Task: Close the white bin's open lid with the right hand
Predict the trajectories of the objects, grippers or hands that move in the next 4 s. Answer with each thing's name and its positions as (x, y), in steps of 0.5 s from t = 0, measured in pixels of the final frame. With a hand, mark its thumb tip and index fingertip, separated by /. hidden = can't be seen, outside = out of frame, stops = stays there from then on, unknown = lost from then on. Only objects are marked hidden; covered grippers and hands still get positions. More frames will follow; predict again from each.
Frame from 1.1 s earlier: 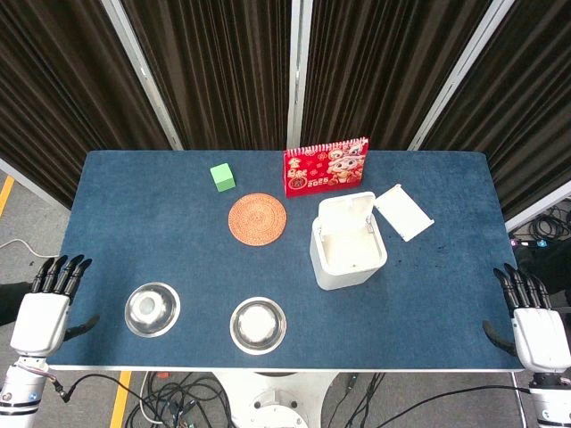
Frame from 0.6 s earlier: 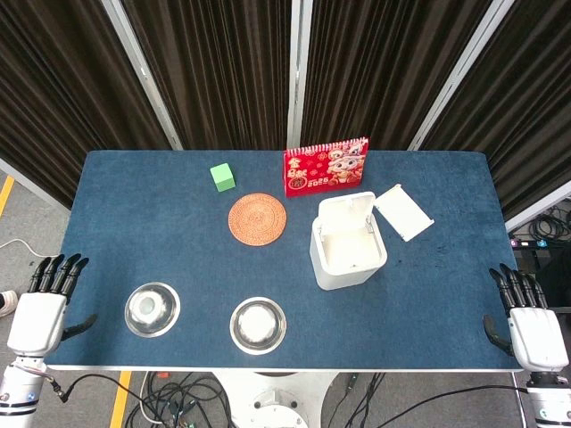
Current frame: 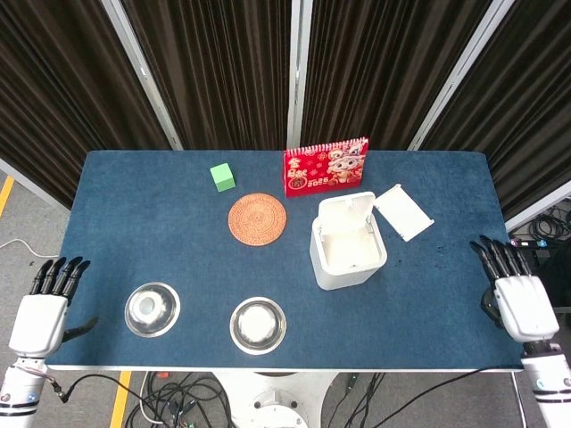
white hinged bin lid: (346, 213) (346, 213) (346, 214) (346, 216) (347, 225) (349, 240) stops
right robot hand: (487, 292)/(471, 243) (421, 231)/(393, 188) (381, 217)/(351, 182) (369, 225)/(342, 193) (375, 244)/(344, 212) (377, 267)/(344, 238) (380, 267)/(348, 237) (421, 270)/(392, 232) (515, 292)/(501, 245)

